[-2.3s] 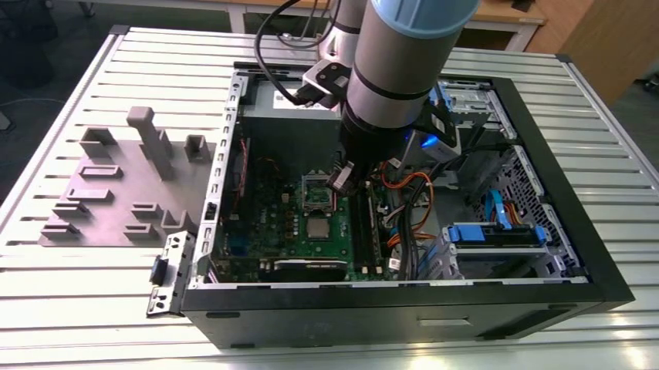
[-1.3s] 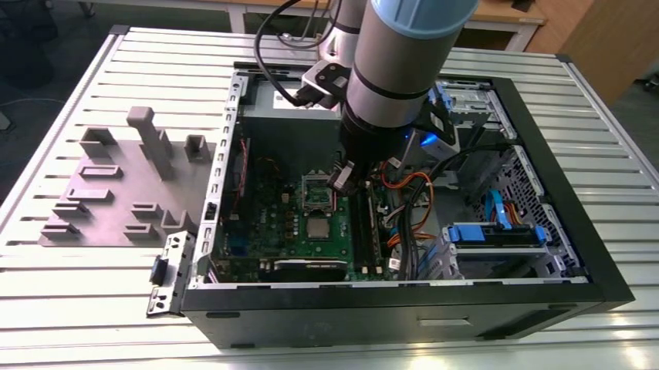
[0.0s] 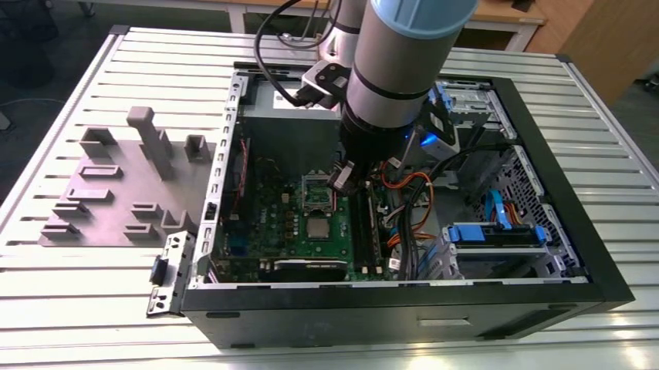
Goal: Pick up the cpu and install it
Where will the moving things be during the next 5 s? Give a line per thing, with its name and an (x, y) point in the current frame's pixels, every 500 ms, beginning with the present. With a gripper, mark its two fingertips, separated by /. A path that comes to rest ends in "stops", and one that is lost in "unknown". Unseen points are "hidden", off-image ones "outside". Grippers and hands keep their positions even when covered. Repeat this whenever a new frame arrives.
gripper: (355, 191)/(355, 191) (354, 186)/(354, 186) (354, 185)/(354, 185) (352, 186)/(352, 186) (352, 184)/(352, 184) (351, 182)/(351, 182) stops

